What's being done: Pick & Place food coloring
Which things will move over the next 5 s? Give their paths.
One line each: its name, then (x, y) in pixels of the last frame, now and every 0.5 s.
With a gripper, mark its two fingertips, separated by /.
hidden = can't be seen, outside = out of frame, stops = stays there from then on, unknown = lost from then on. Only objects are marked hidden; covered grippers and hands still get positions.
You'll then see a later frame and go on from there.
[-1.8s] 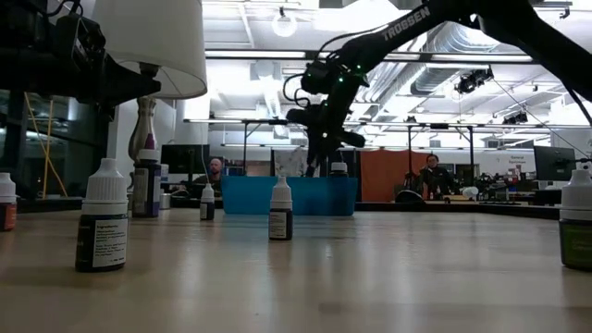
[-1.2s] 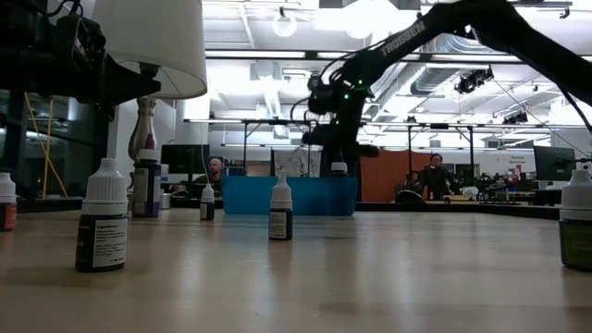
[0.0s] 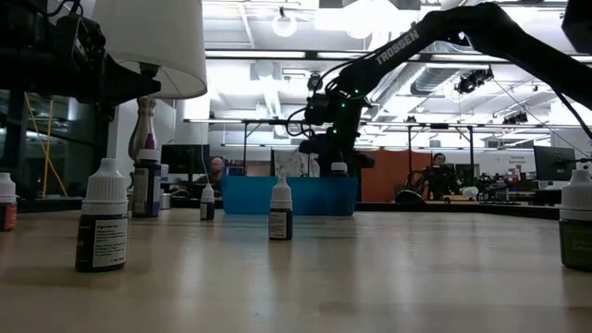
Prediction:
robot's right gripper: (325, 192)/(334, 194) (315, 169)/(325, 172) (326, 116)/(332, 121) (420, 97)/(415, 109) (581, 123)/(559, 144) outside outside/(588, 112) outside/(574, 183) outside/(574, 187) outside/(555, 189) outside/(556, 191)

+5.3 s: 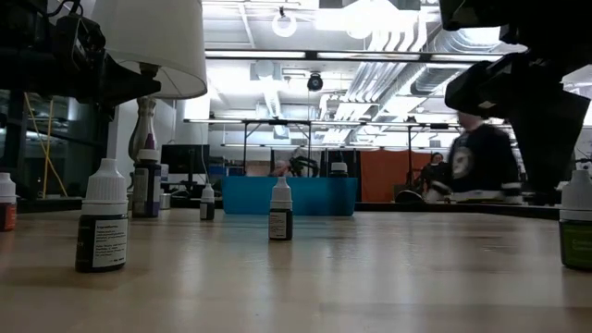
green food coloring bottle: (579, 221) (581, 221) (584, 221) (556, 197) (412, 92) (320, 45) (288, 92) (283, 144) hidden hidden hidden
robot's right gripper: outside/(553, 194) outside/(550, 216) outside/(574, 218) (584, 204)/(562, 205) (407, 75)/(403, 82) (321, 40)/(322, 43) (284, 80)/(287, 81) (274, 146)/(278, 147) (299, 175)/(303, 176) (305, 178)/(310, 179) (308, 189)/(313, 190)

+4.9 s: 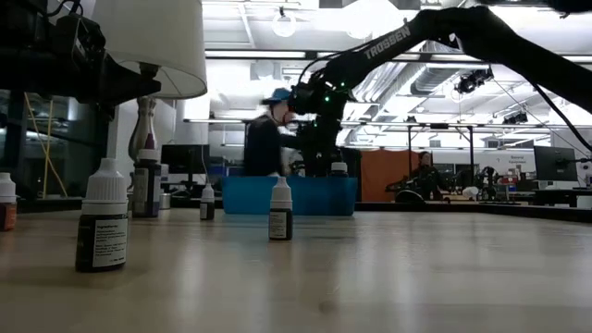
robot's right gripper: (309, 185)/(314, 186) (311, 192)/(316, 193) (310, 192)/(317, 193) (309, 192)/(318, 193) (308, 186)/(316, 187) (311, 142)/(318, 144) (319, 77)/(322, 82) (354, 42)/(350, 52) (395, 123)/(382, 129) (301, 160)/(296, 162) (288, 183)/(283, 182)

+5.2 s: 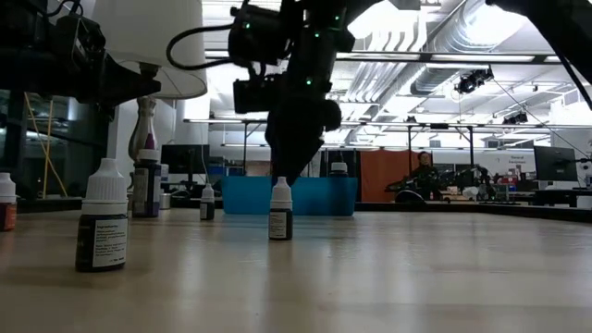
dark food coloring bottle: hidden hidden hidden hidden hidden hidden hidden hidden hidden (263, 102) (277, 108)
robot's right gripper: (281, 194)/(277, 192) (282, 204)/(279, 201) (285, 204)/(283, 202) (287, 204)/(285, 203) (282, 203)/(279, 201) (277, 201)/(276, 200) (280, 202)/(278, 201) (282, 202)/(281, 201) (284, 203)/(283, 202) (268, 123)/(268, 124) (273, 103)/(275, 104)

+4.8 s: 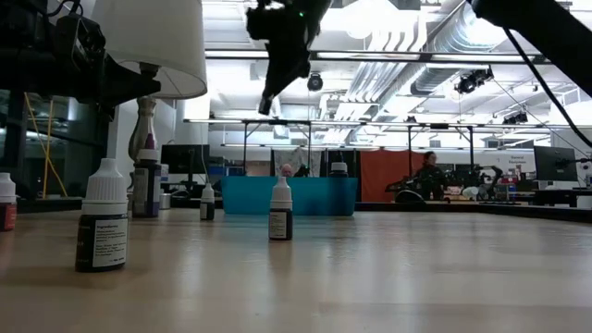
dark food coloring bottle: (266, 101) (293, 119) (310, 167) hidden hidden hidden hidden hidden hidden hidden hidden
robot's right gripper: (267, 97)/(268, 99) (291, 116)/(293, 118) (309, 162)/(312, 163) (312, 176)/(316, 177) (300, 180)/(304, 181) (309, 186)/(313, 187) (312, 193)/(316, 194) (315, 194)/(320, 194) (310, 192)/(318, 193) (307, 168)/(316, 170) (292, 116)/(299, 122)

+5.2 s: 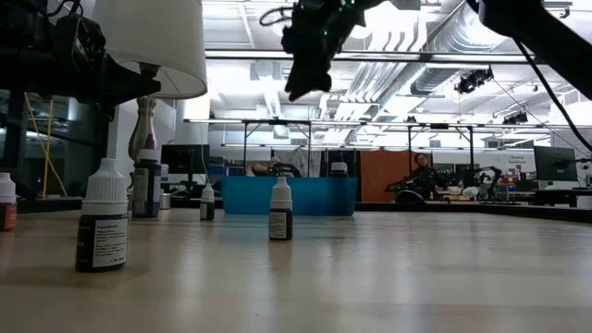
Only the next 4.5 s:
robot's right gripper: (286, 91)/(289, 99) (279, 59)/(277, 69) (303, 93)/(295, 102) (276, 148)/(285, 157) (230, 165)/(238, 171) (221, 181)/(227, 181) (207, 188)/(214, 189) (204, 195)/(211, 196) (202, 195)/(209, 196) (203, 203)/(207, 203)

